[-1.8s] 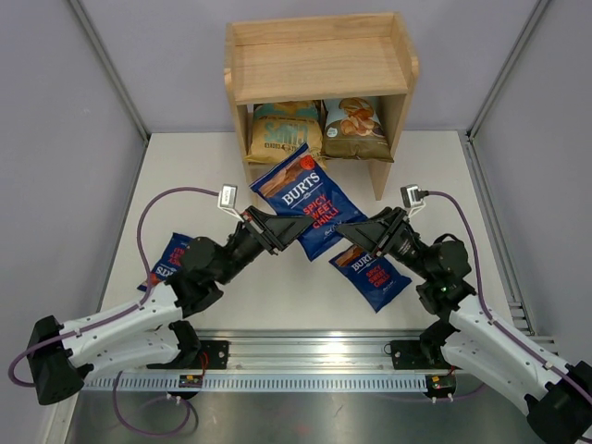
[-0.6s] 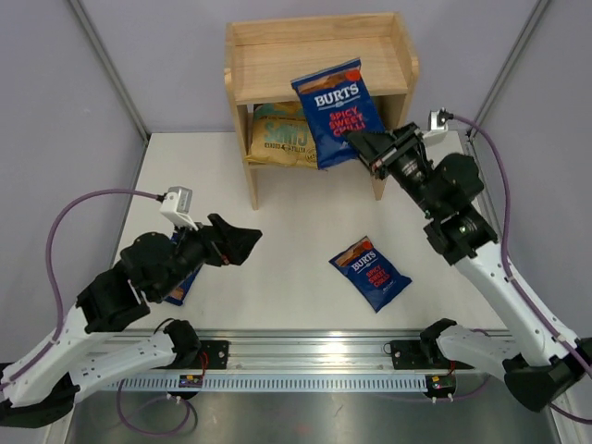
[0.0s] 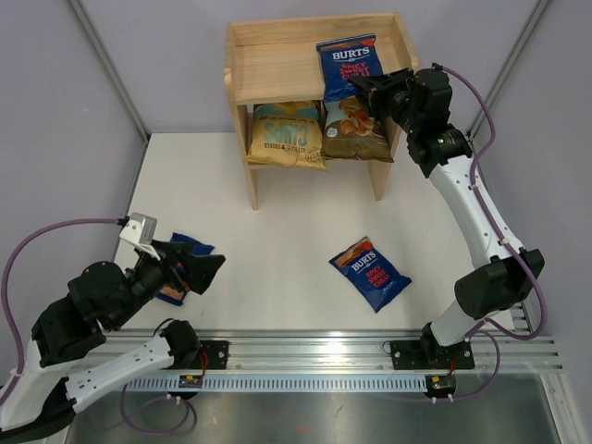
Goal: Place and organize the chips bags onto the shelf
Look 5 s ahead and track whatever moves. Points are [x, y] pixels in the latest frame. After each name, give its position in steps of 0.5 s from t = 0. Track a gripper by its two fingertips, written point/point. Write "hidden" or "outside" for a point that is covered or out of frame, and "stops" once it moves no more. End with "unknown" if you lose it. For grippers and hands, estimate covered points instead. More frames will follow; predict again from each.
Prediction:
blue Burts chips bag: [352, 68] [364, 59] [370, 60] [372, 64] [373, 67] [371, 64] [370, 62] [372, 62] [370, 61] stops
robot's left gripper: [194, 245]/[223, 255] [191, 252]/[219, 263] [192, 254]/[219, 264] [195, 256]/[223, 265] [201, 256]/[229, 266] [203, 256]/[231, 266] [203, 256]/[231, 266] [206, 257]/[233, 268] [211, 259]/[237, 270] [217, 259]/[244, 270] [246, 259]/[273, 263]
robot's right gripper: [353, 79]/[354, 85] [368, 65]/[368, 72] [374, 61]/[375, 80] [379, 70]/[382, 86] [380, 79]/[381, 87] [379, 76]/[378, 83] [380, 69]/[379, 82] [384, 75]/[385, 90] [383, 81]/[383, 86] [382, 69]/[382, 88] [401, 82]/[407, 119]

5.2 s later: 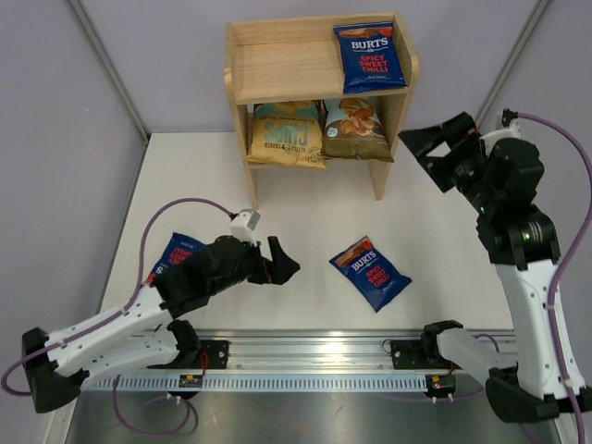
blue Burts chips bag: [371, 274] [371, 274] [371, 274] [375, 278] [366, 273] [350, 253] [343, 244] [352, 243] [355, 226] [354, 166] [321, 88]
robot's left gripper: [271, 262]/[298, 265] [323, 260]/[350, 266] [333, 254]/[358, 261] [350, 264]/[352, 264] [330, 271]/[330, 271] [313, 243]/[313, 243] [302, 237]/[302, 237] [313, 241]/[313, 241] [268, 229]/[287, 227] [203, 237]/[239, 239] [184, 249]/[221, 252]
robot's right gripper: [403, 135]/[421, 158] [393, 244]/[419, 248] [393, 266]/[416, 261] [392, 272]/[415, 265] [383, 271]/[404, 269] [366, 271]/[379, 274] [364, 263]/[370, 264] [366, 254]/[366, 254] [370, 250]/[370, 250] [380, 178]/[380, 179] [340, 89]/[340, 90]

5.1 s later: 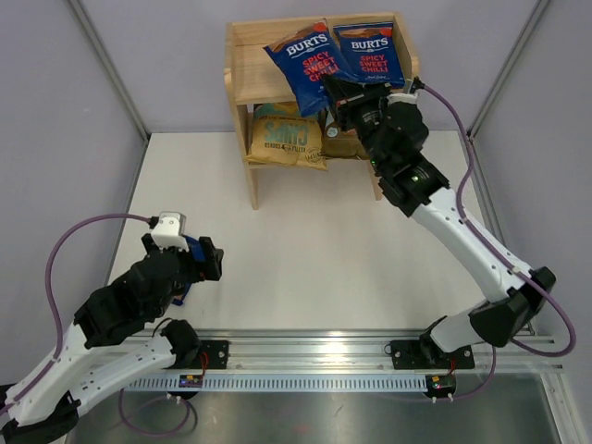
blue Burts chips bag: [312, 67] [307, 61] [317, 58] [316, 62] [313, 64] [319, 60] stops
robot's left gripper: [185, 248]/[221, 250] [186, 247]/[222, 250] [186, 247]/[221, 250] [185, 247]/[220, 250] [185, 247]/[220, 250] [185, 247]/[220, 250] [184, 247]/[220, 250] [178, 247]/[214, 247] [149, 254]/[185, 243] [118, 269]/[146, 249] [120, 265]/[151, 245]
robot's right gripper: [325, 78]/[325, 78] [310, 68]/[310, 69] [321, 66]/[321, 70] [320, 58]/[323, 79] [318, 70]/[321, 82] [325, 77]/[325, 79] [327, 65]/[330, 80] [333, 70]/[342, 102] [353, 140]/[370, 164] [280, 234]/[304, 238] [214, 249]/[236, 248]

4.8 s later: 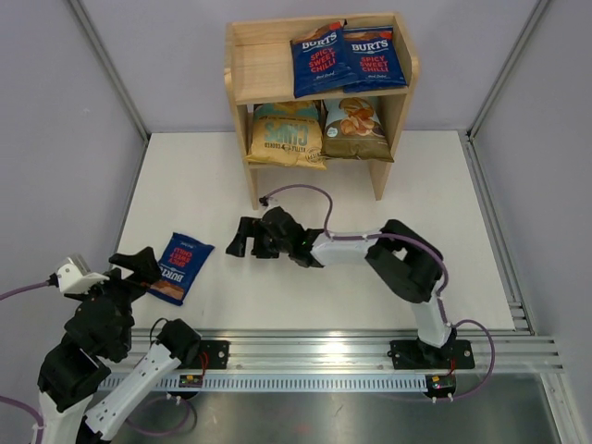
blue Burts chips bag: [177, 268] [176, 268] [174, 268] [173, 268] [169, 273] [177, 271] [211, 259] [213, 258] [213, 258] [214, 260] [246, 273]
robot's left gripper: [118, 268]/[147, 247] [123, 262]/[155, 244] [127, 260]/[159, 242] [130, 258]/[162, 242] [132, 257]/[165, 241] [132, 256]/[165, 241] [133, 256]/[166, 241] [136, 254]/[169, 240] [141, 252]/[175, 239] [142, 251]/[176, 239] [155, 247]/[190, 238]
robot's right gripper: [229, 250]/[253, 251] [203, 250]/[221, 249] [199, 246]/[210, 246] [200, 240]/[210, 240] [202, 244]/[203, 244] [219, 251]/[219, 251] [269, 251]/[269, 251] [258, 248]/[270, 246] [225, 233]/[241, 230] [233, 235]/[233, 235] [263, 242]/[263, 242]

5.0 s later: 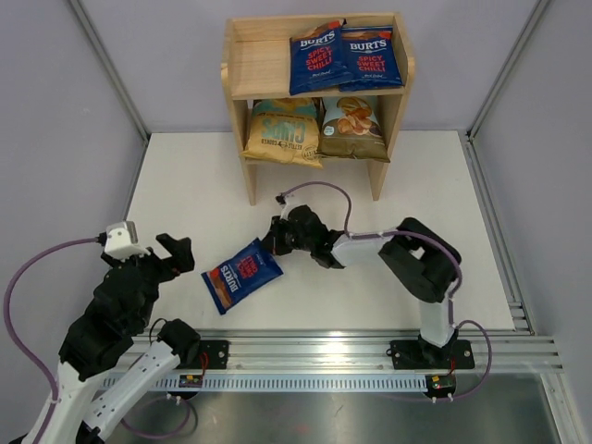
blue Burts chips bag: [242, 276] [309, 231] [336, 207] [331, 236] [330, 249] [332, 250] [332, 249] [310, 218] [250, 113] [251, 52] [253, 38]
robot's left gripper: [152, 248]/[187, 238] [207, 242]/[238, 242] [273, 250]/[286, 256] [292, 245]/[292, 264] [308, 247]/[300, 283] [312, 254]/[307, 273] [310, 250]/[309, 257] [292, 226]/[293, 229] [234, 119]/[237, 117] [240, 54]/[242, 49] [243, 43]/[246, 38]
robot's right gripper: [261, 244]/[261, 244] [298, 215]/[298, 215] [342, 184]/[342, 184] [342, 207]/[342, 207] [343, 222]/[343, 222] [358, 222]/[358, 222] [357, 219]/[357, 219] [400, 202]/[425, 192] [384, 210]/[414, 208] [380, 218]/[407, 220] [402, 228]/[427, 232]

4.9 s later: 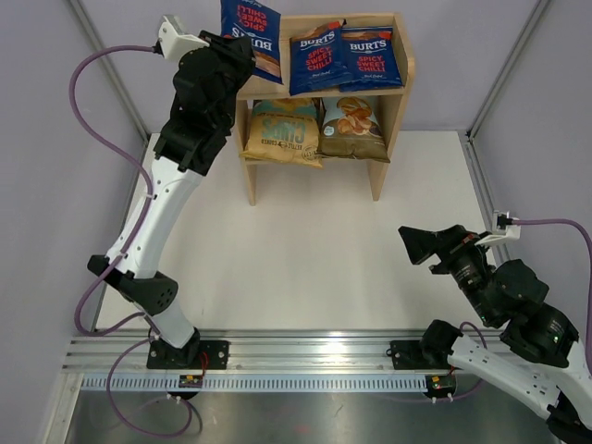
blue Burts chips bag: [251, 37] [270, 43] [262, 52] [257, 50] [266, 52] [265, 58] [260, 63] [261, 61] stops
robot's left gripper: [241, 43]/[245, 38] [261, 54]/[265, 50] [252, 63]/[267, 47] [245, 57]/[256, 47] [256, 57]/[262, 53] [250, 77]/[269, 66] [243, 85]/[263, 75] [259, 76]/[265, 72] [251, 74]/[260, 68] [247, 85]/[265, 73] [227, 101]/[257, 84]
robot's right gripper: [402, 226]/[426, 231] [406, 231]/[430, 236] [409, 231]/[432, 237] [409, 232]/[432, 237] [408, 232]/[432, 238] [408, 232]/[432, 238] [410, 233]/[433, 239] [410, 237]/[432, 243] stops

